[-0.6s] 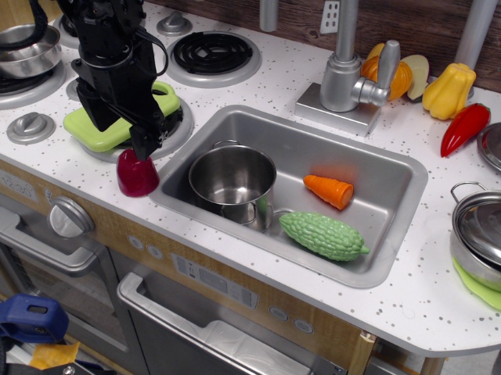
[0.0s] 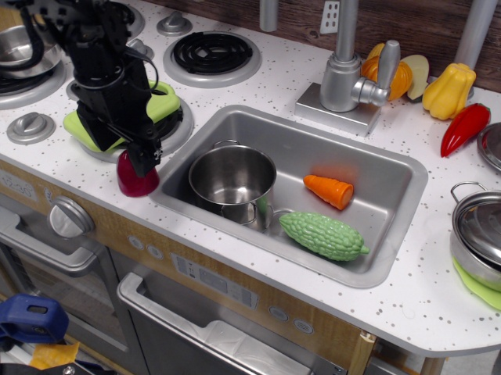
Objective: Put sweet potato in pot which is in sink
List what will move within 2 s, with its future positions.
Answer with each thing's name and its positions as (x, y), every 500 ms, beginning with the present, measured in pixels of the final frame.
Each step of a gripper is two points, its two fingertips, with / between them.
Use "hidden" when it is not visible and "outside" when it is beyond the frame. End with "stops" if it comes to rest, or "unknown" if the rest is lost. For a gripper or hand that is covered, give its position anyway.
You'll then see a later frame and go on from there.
dark red sweet potato piece: (137, 173) (136, 172) (137, 167) (153, 157) (188, 141)
black robot gripper: (103, 150)/(142, 176) (110, 162)/(148, 186) (118, 167)/(153, 186) (135, 154)/(170, 175) (171, 140)/(205, 159)

